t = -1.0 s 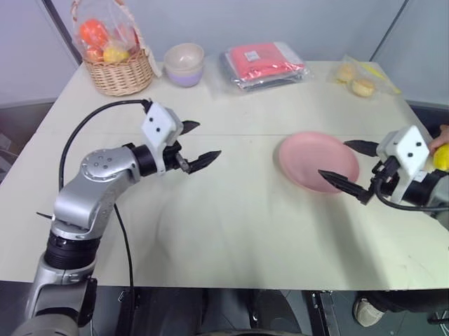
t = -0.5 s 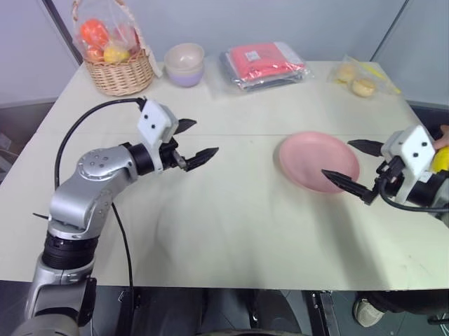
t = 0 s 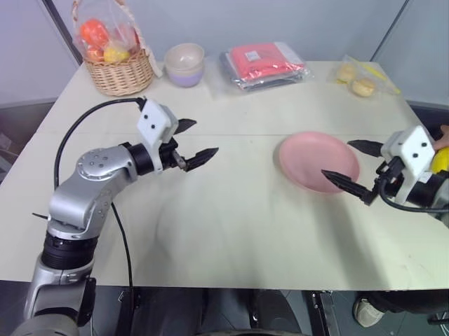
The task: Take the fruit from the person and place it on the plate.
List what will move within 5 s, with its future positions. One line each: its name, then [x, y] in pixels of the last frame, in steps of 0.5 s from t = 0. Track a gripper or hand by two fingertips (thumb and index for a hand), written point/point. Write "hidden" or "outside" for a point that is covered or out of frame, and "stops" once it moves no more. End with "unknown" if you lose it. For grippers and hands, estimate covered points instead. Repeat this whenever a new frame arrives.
yellow banana: [442, 161] [428, 128] [329, 88] [231, 73] [208, 62] [204, 59] [236, 77] [291, 109] [327, 134] [320, 141] [309, 147]
left gripper: [197, 122]/[219, 148] [198, 122]/[219, 148] [192, 99]/[217, 119] [185, 71]/[213, 83] [194, 66]/[221, 68] [198, 57]/[219, 57] [232, 75]/[249, 77] [285, 107]/[297, 114] [322, 131]/[330, 142] [320, 134]/[331, 147] [300, 113]/[320, 131]
right gripper: [347, 142]/[321, 169] [349, 144]/[323, 172] [347, 138]/[320, 165] [345, 130]/[317, 159] [344, 133]/[315, 161] [346, 137]/[317, 165] [351, 145]/[320, 171] [360, 156]/[324, 179] [370, 166]/[329, 187] [381, 169]/[337, 189] [382, 169]/[337, 188]
person's hand: [431, 146]/[436, 150] [429, 122]/[410, 119] [331, 77]/[315, 71] [231, 53]/[220, 47] [208, 36]/[199, 31] [205, 32]/[196, 26] [265, 67]/[256, 60] [365, 125]/[358, 118] [427, 162]/[419, 154] stops

